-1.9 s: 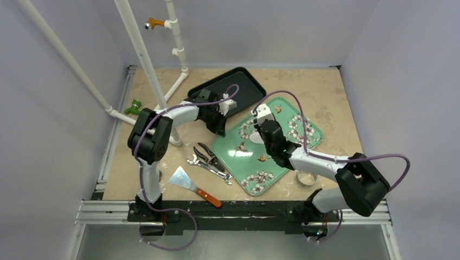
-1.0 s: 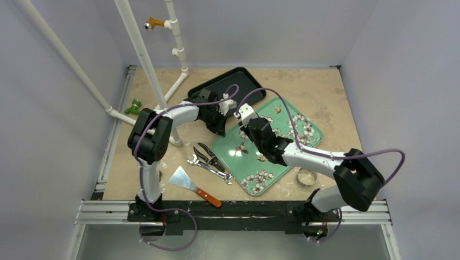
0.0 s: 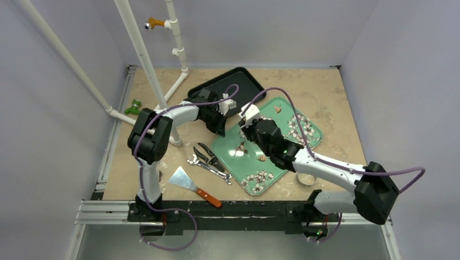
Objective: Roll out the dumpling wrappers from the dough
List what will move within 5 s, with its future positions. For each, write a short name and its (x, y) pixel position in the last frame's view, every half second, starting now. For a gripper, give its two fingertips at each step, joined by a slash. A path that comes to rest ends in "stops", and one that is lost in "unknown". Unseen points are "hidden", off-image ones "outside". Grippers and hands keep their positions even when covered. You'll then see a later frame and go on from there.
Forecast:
wooden dough roller: hidden hidden hidden hidden hidden (236, 136) (238, 135) (241, 134) (241, 134) (250, 130) (244, 133)
robot's right gripper: (244, 123)/(249, 119) (249, 127)/(254, 124) (235, 134)/(240, 131) (257, 125)/(263, 123) (248, 125)/(254, 124) (232, 132)/(237, 130) (253, 116)/(258, 115) (247, 120)/(253, 119) (236, 128)/(242, 126) (250, 114)/(255, 112) (242, 125)/(247, 124)

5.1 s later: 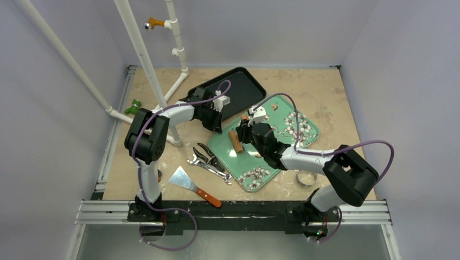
wooden dough roller: (239, 136) (248, 125) (266, 127) hidden hidden (246, 128) (257, 125) (251, 131) (250, 129) (262, 123) (246, 130)
robot's right gripper: (238, 129)/(243, 127) (244, 116)/(250, 114) (263, 115)/(268, 114) (259, 117)/(264, 115) (248, 119)/(253, 118) (236, 127)/(241, 125) (260, 113)/(265, 112) (246, 124)/(251, 123) (243, 124)/(248, 123) (263, 114)/(269, 114) (233, 125)/(238, 124)

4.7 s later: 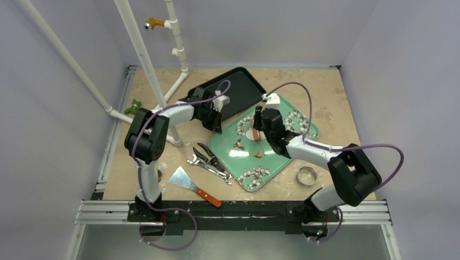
wooden dough roller: (257, 126) (236, 134) (249, 130) (246, 131) (256, 125) (264, 124) (261, 127) (256, 126) (256, 127) (260, 126) (259, 125)
green floral tray: (264, 143) (264, 143) (264, 143) (264, 143) (264, 143) (258, 143) (252, 142) (251, 141) (252, 141) stops
white dough: (258, 134) (258, 134) (258, 134) hidden (258, 134) (253, 133) (247, 132) (246, 131) (247, 131) stops
robot's left gripper: (221, 132)/(221, 132) (221, 132)/(221, 132) (221, 132)/(221, 132) (221, 132)/(221, 132) (221, 132)/(221, 132) (217, 134)/(218, 134) (208, 131)/(208, 131) (207, 131)/(208, 131) (208, 131)/(208, 132) (213, 128)/(213, 129) (213, 128)/(214, 129)
robot's right gripper: (254, 117)/(260, 117) (234, 126)/(239, 125) (260, 114)/(265, 113) (241, 125)/(246, 124) (248, 119)/(253, 118) (263, 111)/(268, 110) (258, 119)/(263, 118) (250, 114)/(255, 113) (255, 113)/(261, 113) (260, 113)/(266, 113) (257, 110)/(263, 109)

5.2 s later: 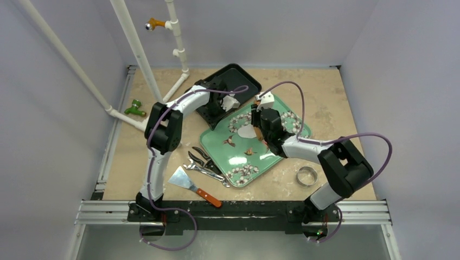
wooden dough roller: (257, 124) (244, 129) (248, 120) (246, 121) (239, 130) (245, 121) (255, 123) (255, 125) (255, 127) (259, 128) (266, 131)
robot's right gripper: (251, 111)/(257, 110) (240, 119)/(245, 118) (245, 105)/(250, 103) (245, 113)/(250, 111) (236, 121)/(241, 120) (240, 100)/(245, 98) (249, 114)/(254, 112) (253, 115)/(259, 115) (259, 116)/(265, 117) (261, 118)/(267, 119) (268, 122)/(274, 124)

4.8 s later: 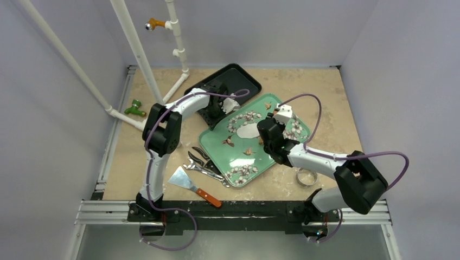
wooden dough roller: (265, 130) (267, 132) (253, 127) (256, 125) (260, 126) (268, 131) (265, 128) (260, 125) (272, 130) (269, 123) (258, 123)
robot's right gripper: (268, 122)/(273, 124) (267, 120)/(273, 121) (252, 115)/(258, 114) (258, 114)/(264, 114) (265, 116)/(270, 118) (272, 122)/(277, 124) (268, 114)/(274, 115) (258, 113)/(263, 113) (275, 120)/(281, 121) (271, 113)/(277, 114) (257, 112)/(263, 113)

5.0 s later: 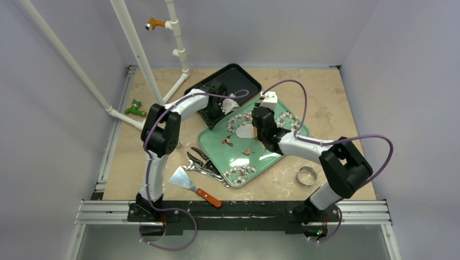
wooden dough roller: (257, 124) hidden (259, 126) (263, 128) (271, 129) (260, 119) (261, 124) (269, 128) hidden (241, 128) (237, 122)
robot's right gripper: (258, 113)/(263, 113) (259, 117)/(265, 118) (263, 119)/(268, 121) (268, 119)/(273, 122) (273, 122)/(278, 124) (260, 110)/(265, 110) (262, 116)/(267, 117) (273, 121)/(278, 123) (254, 118)/(260, 116) (232, 128)/(237, 127) (230, 129)/(234, 127)

